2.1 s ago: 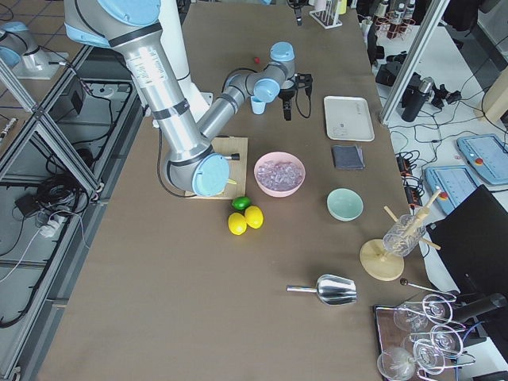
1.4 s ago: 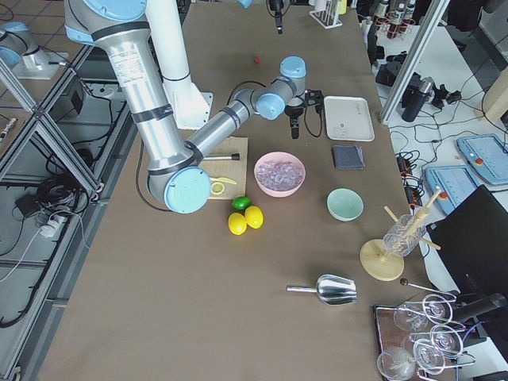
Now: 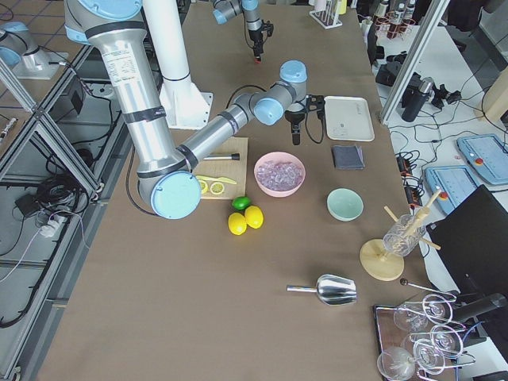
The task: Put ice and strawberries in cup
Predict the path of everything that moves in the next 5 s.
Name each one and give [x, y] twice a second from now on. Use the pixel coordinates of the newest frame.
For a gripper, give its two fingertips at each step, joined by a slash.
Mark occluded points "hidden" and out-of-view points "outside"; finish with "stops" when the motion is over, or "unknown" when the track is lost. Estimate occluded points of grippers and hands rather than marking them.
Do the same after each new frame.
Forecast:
small red strawberry: [256, 60] [256, 60] [258, 57] [261, 52] [264, 49] [262, 63] [259, 78] [257, 88] hidden hidden hidden
robot's left gripper: [261, 52]/[259, 60] [260, 54]/[257, 61] [258, 57]/[257, 61] [261, 51]/[260, 54] [266, 45]/[265, 47] [263, 61]/[263, 62] [254, 82]/[254, 84] [258, 91]/[258, 93] [261, 96]/[261, 98] [260, 94]/[260, 96] [261, 84]/[261, 90]

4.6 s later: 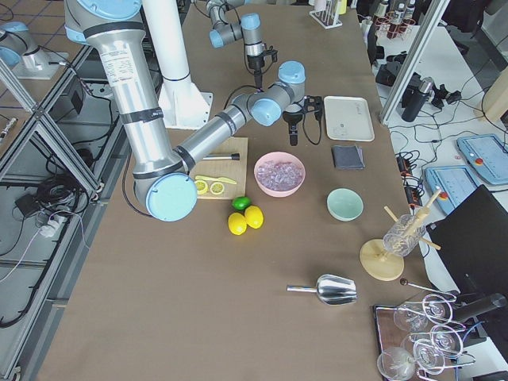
robot's left gripper: [260, 91]/[259, 95] [265, 80]/[265, 86] [295, 53]/[293, 62] [316, 33]/[316, 43] [317, 18]/[319, 28] outside/[306, 9] outside outside stops
robot's right gripper: [293, 126]/[294, 144] [294, 126]/[294, 145] [296, 132]/[297, 150] [304, 163]/[308, 182] [307, 204]/[315, 226] [302, 222]/[307, 246] [297, 228]/[301, 254] [291, 234]/[292, 262] stops

